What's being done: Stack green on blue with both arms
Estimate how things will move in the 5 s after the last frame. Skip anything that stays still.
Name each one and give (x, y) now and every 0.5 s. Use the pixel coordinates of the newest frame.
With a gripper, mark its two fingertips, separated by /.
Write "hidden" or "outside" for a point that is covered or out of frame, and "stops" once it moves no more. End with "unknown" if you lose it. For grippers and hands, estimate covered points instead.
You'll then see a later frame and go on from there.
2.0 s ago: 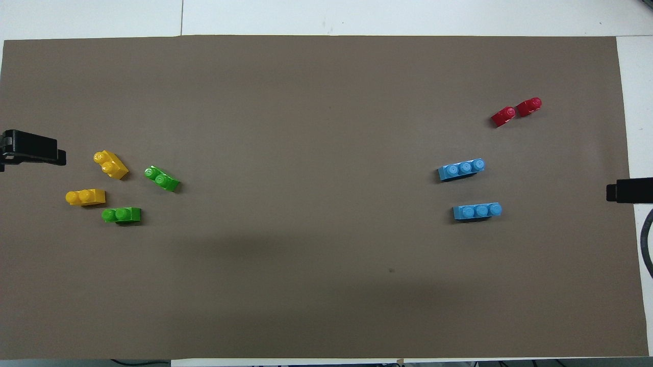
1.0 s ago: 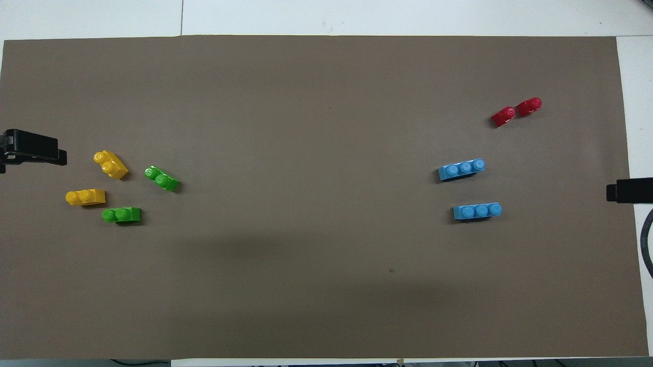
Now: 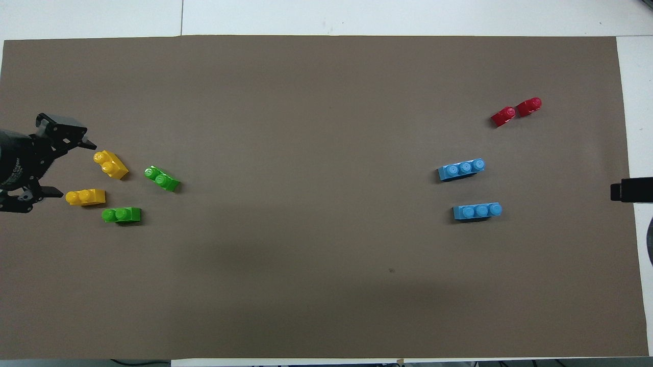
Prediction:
green toy brick: (161, 178) (161, 178) (161, 178) (161, 178) (161, 178) (161, 178) (161, 178) (161, 177) (160, 175) (168, 165) (197, 157)
robot's left gripper: (86, 145)/(55, 189) (124, 154)/(98, 192) (147, 142)/(129, 177) (154, 150)/(138, 183) (161, 164)/(145, 196) (165, 164)/(151, 197) (163, 161)/(149, 193) (161, 167)/(153, 186) (159, 168)/(154, 180) (163, 154)/(157, 166) (191, 142)/(186, 157)
robot's right gripper: outside/(616, 192) outside outside outside/(650, 197) outside/(630, 188) (598, 202)/(566, 164) (535, 180)/(524, 139) (509, 178)/(500, 139) (497, 177)/(487, 140) (487, 175)/(477, 140) (487, 181)/(476, 146)

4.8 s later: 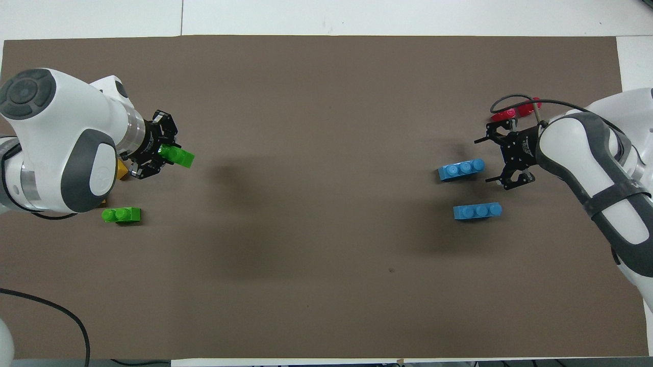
green toy brick: (177, 156) (221, 159) (229, 161) (229, 161) (229, 161) (229, 160) (225, 157) (219, 156) (216, 156) (221, 162) (243, 177)
blue toy brick: (461, 169) (461, 169) (461, 169) (461, 169) (461, 169) (452, 175) (409, 181) (361, 181) (327, 191) (315, 205) (311, 213)
robot's left gripper: (175, 145)/(169, 159) (216, 149)/(214, 165) (223, 154)/(222, 170) (224, 155)/(223, 170) (224, 154)/(223, 170) (224, 154)/(223, 169) (220, 148)/(220, 164) (209, 149)/(209, 165) (209, 149)/(208, 165) (211, 151)/(210, 167) (236, 171)/(234, 186)
robot's right gripper: (487, 178)/(477, 143) (487, 181)/(476, 147) (485, 181)/(474, 147) (480, 182)/(469, 148) (473, 181)/(464, 151) (461, 179)/(455, 167) (412, 184)/(407, 171) (366, 185)/(365, 170) (329, 201)/(331, 187) (318, 215)/(318, 202) (317, 217)/(317, 204)

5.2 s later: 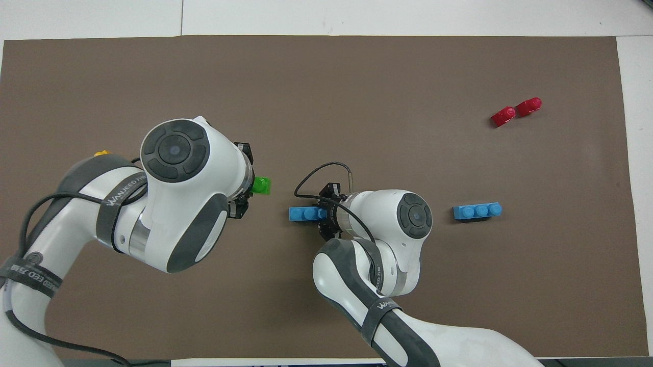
green toy brick: (253, 185) (283, 206) hidden hidden hidden hidden hidden (301, 213) stops
robot's left gripper: (249, 176)/(248, 191) (279, 199)/(278, 213) (286, 202)/(285, 217) (289, 201)/(289, 215) (293, 204)/(293, 218) (297, 205)/(296, 219) (296, 203)/(296, 217) (273, 169)/(270, 207) (229, 155)/(222, 197) (157, 156)/(136, 198) (99, 162)/(51, 184)
robot's right gripper: (316, 219)/(315, 206) (315, 220)/(315, 207) (315, 220)/(315, 207) (315, 220)/(315, 207) (315, 220)/(315, 207) (315, 220)/(315, 207) (316, 219)/(315, 206) (317, 226)/(317, 205) (320, 235)/(319, 200) (340, 224)/(335, 190) (370, 212)/(356, 181)

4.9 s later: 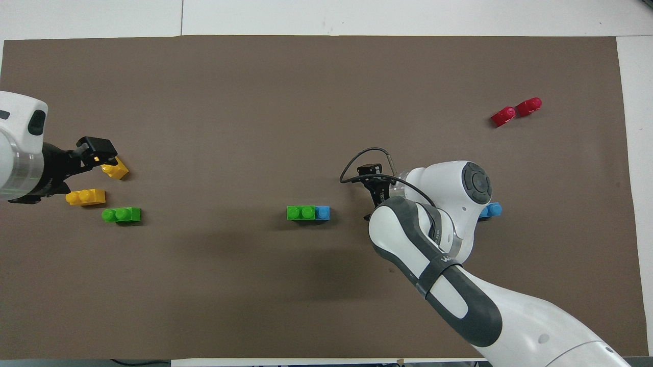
robot's left gripper: (108, 160)/(63, 186) (87, 178)/(33, 193) (68, 169)/(10, 184) (65, 166)/(7, 180) (62, 162)/(3, 174) stops
robot's right gripper: (367, 214)/(355, 182) (410, 200)/(388, 174) (451, 192)/(423, 172) (488, 181)/(453, 167) (540, 169)/(498, 161) (591, 180)/(542, 171) outside/(608, 183) outside/(600, 186) outside/(610, 181) outside/(622, 174) outside/(623, 174)

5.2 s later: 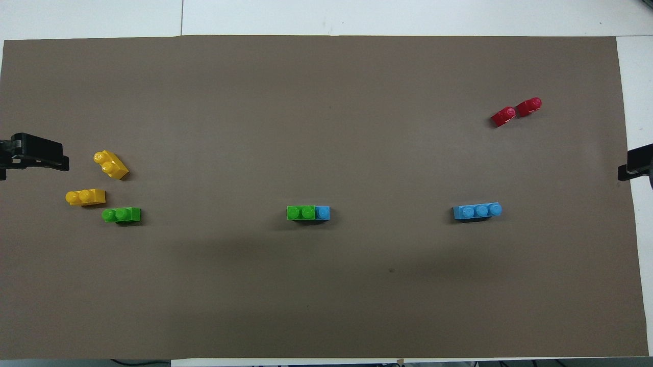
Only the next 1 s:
robot's right gripper: outside/(624, 174) outside/(631, 170) outside/(635, 159)

